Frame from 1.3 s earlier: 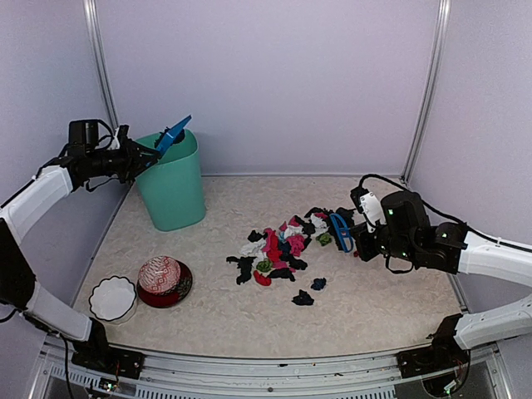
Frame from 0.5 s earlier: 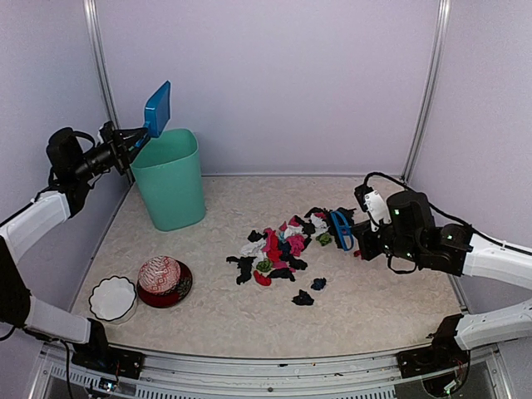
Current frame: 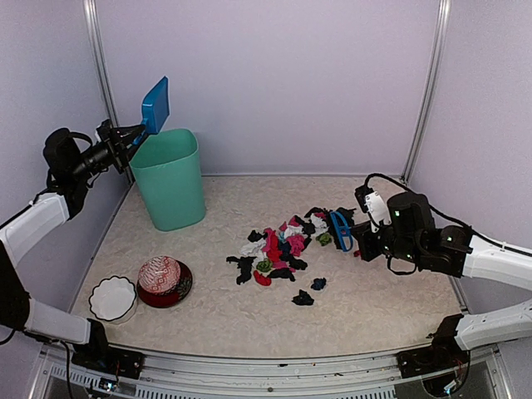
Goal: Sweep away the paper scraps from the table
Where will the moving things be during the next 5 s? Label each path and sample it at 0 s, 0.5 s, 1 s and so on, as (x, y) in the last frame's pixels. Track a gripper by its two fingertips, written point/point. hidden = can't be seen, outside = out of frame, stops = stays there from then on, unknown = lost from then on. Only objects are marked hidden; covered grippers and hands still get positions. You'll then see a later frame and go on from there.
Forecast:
blue dustpan: (154, 109) (168, 107) (183, 105) (198, 112) (218, 157) (221, 190) (228, 232) (227, 282) (231, 294) (237, 292) (242, 290)
blue hand brush: (342, 230) (350, 223) (358, 215) (366, 208) (370, 200) (361, 208) (350, 214) (330, 219) (313, 226) (297, 235) (282, 244)
pile of colourful paper scraps: (287, 245) (287, 245) (287, 245) (287, 245) (287, 245) (287, 245) (286, 245) (283, 247) (278, 249) (273, 251) (267, 254)
green paper scrap: (324, 239) (324, 239) (324, 239) (324, 239) (324, 239) (324, 239) (324, 239) (320, 244) (315, 250) (310, 257) (305, 263)
robot's left gripper: (146, 133)/(144, 128) (147, 133)/(146, 128) (159, 139)/(158, 134) (184, 135)/(185, 131) (194, 178)/(197, 177) (191, 210)/(195, 209) (204, 253)/(210, 254) (204, 303)/(209, 306) (208, 315)/(213, 318) (213, 310)/(218, 312) (220, 310)/(225, 312)
robot's right gripper: (353, 230)/(354, 229) (353, 230)/(354, 229) (357, 227)/(358, 227) (377, 205)/(379, 204) (378, 196)/(379, 195) (365, 205)/(366, 205) (351, 211)/(352, 211) (336, 217)/(337, 217) (321, 224)/(322, 223) (307, 231)/(308, 230) (291, 244)/(291, 243)

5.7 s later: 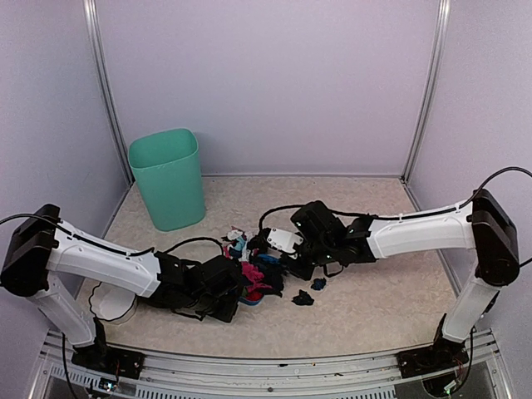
blue dustpan: (247, 289) (247, 286) (249, 279) (249, 263) (249, 246) (244, 221) (223, 176) (203, 133) (184, 140) (167, 145) (169, 138)
blue hand brush: (270, 262) (280, 263) (301, 259) (317, 250) (332, 240) (343, 233) (342, 233) stops
pile of colourful paper scraps: (256, 265) (257, 265) (260, 262) (263, 254) (266, 247) (268, 242) (267, 247) (266, 251) stops
robot's left gripper: (229, 307)/(233, 309) (233, 303)/(238, 304) (237, 300)/(242, 302) (238, 295)/(243, 297) (238, 276)/(243, 277) (226, 242)/(232, 243) (207, 184)/(213, 184) (185, 152)/(190, 151) (164, 157)/(169, 155) (154, 164)/(156, 161) (157, 161)/(157, 157)
robot's right gripper: (281, 262)/(282, 261) (290, 262)/(291, 261) (312, 255)/(312, 254) (342, 236)/(343, 235) (352, 231)/(353, 230) (354, 231)/(355, 231) (353, 232)/(354, 231) (350, 230)/(351, 229) stops

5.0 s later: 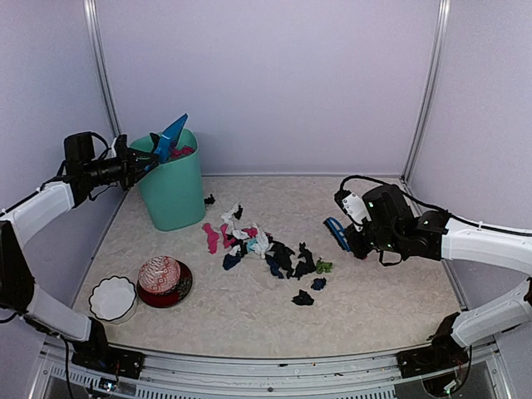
blue dustpan: (169, 139) (165, 125) (165, 119) (160, 118) (149, 125) (138, 128) (133, 129) (135, 131) (136, 136) (139, 139) (140, 141)
blue hand brush: (338, 234) (335, 234) (312, 205) (278, 183) (248, 172) (238, 167) (235, 170) (228, 184) (217, 201) (227, 208) (250, 226)
robot's left gripper: (157, 162)/(157, 158) (155, 147)/(154, 142) (153, 143)/(152, 138) (145, 142)/(145, 138) (134, 148)/(136, 145) (127, 154)/(130, 152) (121, 153)/(125, 151) (124, 155)/(127, 153) (124, 161)/(127, 159) (124, 164)/(127, 163) (125, 166)/(128, 164)
robot's right gripper: (347, 231)/(348, 230) (345, 232)/(346, 231) (327, 207)/(328, 206) (290, 184)/(291, 183) (254, 171)/(254, 170) (256, 166)/(257, 165) (250, 173)/(250, 172) (243, 186)/(243, 185) (230, 201)/(230, 200) (236, 213)/(236, 212) (257, 230)/(257, 229)

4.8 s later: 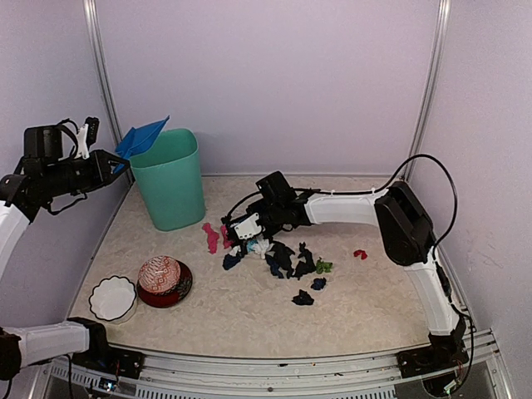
blue dustpan: (140, 140) (141, 141) (143, 145) (145, 148) (145, 150) (159, 153) (180, 151) (186, 140) stops
blue hand brush: (242, 227) (267, 223) (241, 215) (204, 218) (207, 241) (244, 256) (270, 233) (281, 211) (282, 223) (263, 247) (278, 263)
pile of colourful paper scraps: (266, 252) (271, 259) (271, 259) (271, 259) (272, 260) (285, 266) (298, 271) (304, 273) stops
green paper scrap: (323, 266) (323, 266) (323, 266) (323, 266) (323, 266) (326, 267) (338, 268) (344, 269) stops
robot's left gripper: (124, 166)/(128, 164) (126, 167)/(129, 165) (128, 171)/(131, 169) (127, 173)/(131, 172) (128, 175)/(131, 173) (137, 177)/(141, 175) (163, 177)/(167, 176) (166, 166)/(170, 165) stops
robot's right gripper: (249, 226)/(248, 225) (274, 216)/(274, 215) (256, 206)/(256, 205) (211, 219)/(211, 218) (217, 246)/(216, 245) (256, 255)/(255, 254) (297, 254)/(296, 253) (303, 216)/(304, 215) (298, 220)/(299, 219) (274, 245)/(275, 245) (283, 267)/(283, 266)

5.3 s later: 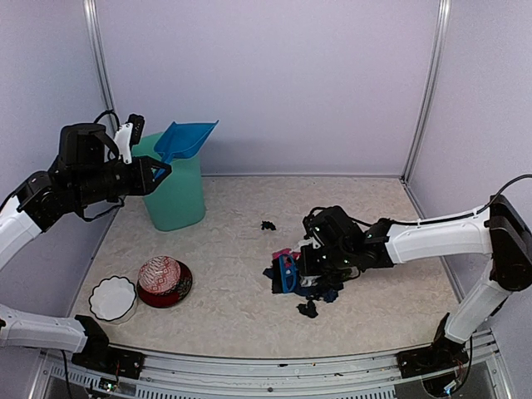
blue dustpan: (183, 142) (185, 143) (185, 142) (188, 148) (209, 168) (230, 188) (252, 245) (264, 297) (274, 328) (285, 317) (297, 310)
blue hand brush: (287, 273) (288, 247) (264, 213) (264, 214) (291, 215) (318, 215) (356, 210) (369, 219) (368, 235) (354, 258) (345, 273)
pile of colourful paper scraps: (308, 274) (319, 271) (319, 270) (319, 270) (319, 270) (319, 270) (319, 270) (319, 270) (319, 270) (318, 270) (312, 271)
robot's left gripper: (164, 170)/(169, 169) (167, 170)/(172, 169) (167, 170)/(172, 170) (161, 172)/(166, 171) (170, 180)/(174, 180) (200, 204)/(205, 205) (226, 265)/(230, 269) (234, 332)/(239, 336) (243, 345)/(247, 349) (257, 331)/(261, 335) (270, 324)/(275, 327)
robot's right gripper: (299, 264)/(300, 264) (307, 237)/(308, 237) (277, 204)/(278, 204) (271, 211)/(272, 212) (300, 228)/(301, 229) (330, 218)/(330, 219) (369, 206)/(370, 206) (381, 207)/(382, 207) (371, 229)/(372, 228) (361, 249)/(362, 249) (344, 268)/(344, 267)

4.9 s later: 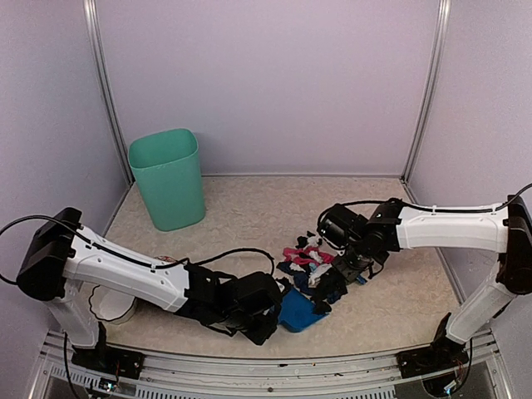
blue dustpan: (296, 311) (301, 307) (302, 302) (303, 297) (302, 285) (293, 265) (272, 229) (237, 179) (200, 146) (185, 140) (175, 134)
blue hand brush: (349, 271) (333, 281) (329, 279) (343, 262) (355, 246) (357, 238) (359, 233) (354, 226) (348, 227) (344, 228) (343, 228)
pile of colourful paper scraps: (315, 270) (301, 273) (300, 272) (298, 269) (297, 263) (295, 253) (288, 242) (298, 255) stops
green paper scrap: hidden hidden hidden (327, 281) (328, 276) (334, 273) stops
robot's left gripper: (268, 326)/(273, 329) (275, 321)/(279, 324) (278, 317)/(282, 320) (277, 313)/(282, 316) (276, 302)/(281, 305) (265, 282)/(270, 285) (247, 246)/(252, 248) (213, 198)/(218, 199) (180, 163)/(185, 163) (170, 163)/(174, 161) (161, 154)/(164, 150)
robot's right gripper: (347, 265)/(348, 264) (330, 279)/(331, 278) (327, 280)/(328, 279) (348, 261)/(349, 260) (364, 244)/(365, 243) (366, 236)/(367, 236) (367, 230)/(368, 229) (363, 225)/(364, 224) (356, 226)/(357, 226) stops

